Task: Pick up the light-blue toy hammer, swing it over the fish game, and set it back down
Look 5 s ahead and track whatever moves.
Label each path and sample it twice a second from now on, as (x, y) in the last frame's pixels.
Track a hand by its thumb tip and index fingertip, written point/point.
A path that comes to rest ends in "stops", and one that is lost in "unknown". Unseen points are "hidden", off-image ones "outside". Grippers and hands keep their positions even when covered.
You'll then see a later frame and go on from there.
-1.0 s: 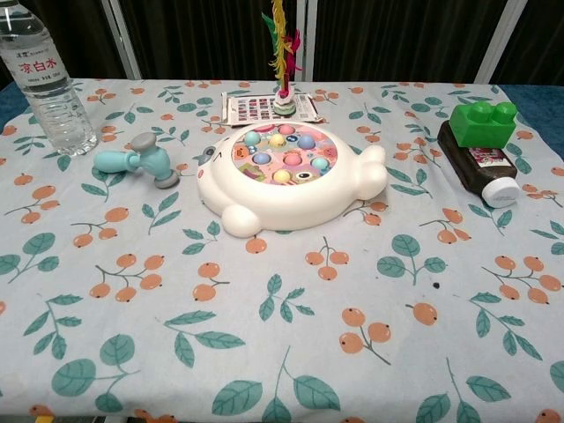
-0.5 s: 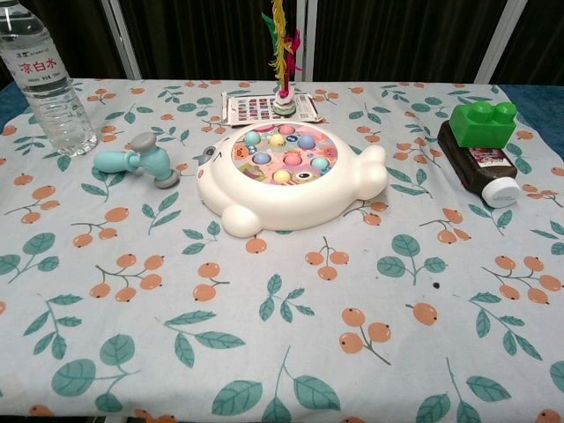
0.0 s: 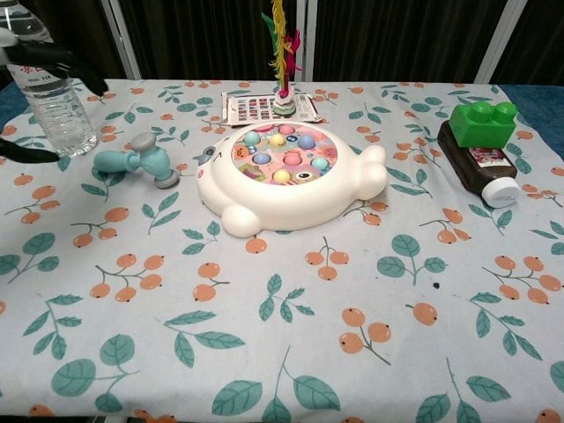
light-blue toy hammer: (138, 161) (138, 161) (138, 161) (138, 161) (138, 158) (138, 146) (156, 117) (192, 101) (212, 101) (218, 98) (215, 97)
five-fingered robot hand: (57, 158)/(101, 93) (122, 161)/(157, 118) (140, 175)/(161, 145) (142, 171)/(160, 144) (141, 165)/(155, 140) (140, 154)/(147, 125) (160, 125)/(163, 102) (197, 109)/(200, 90) (218, 109)/(222, 91) (225, 106)/(229, 88) (223, 105)/(227, 87)

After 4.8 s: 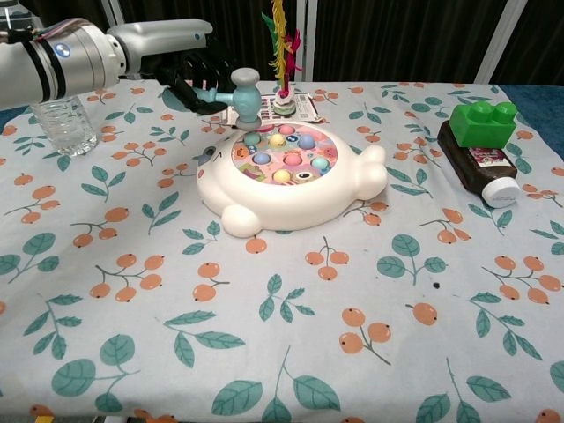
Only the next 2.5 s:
light-blue toy hammer: (218, 99) (211, 93) (107, 119) (102, 161) (98, 176) (99, 174)
five-fingered robot hand: (226, 107)/(229, 89) (220, 102)/(223, 84) (117, 127)/(118, 104) (108, 168)/(114, 137) (104, 185)/(124, 147) (105, 181)/(124, 146)

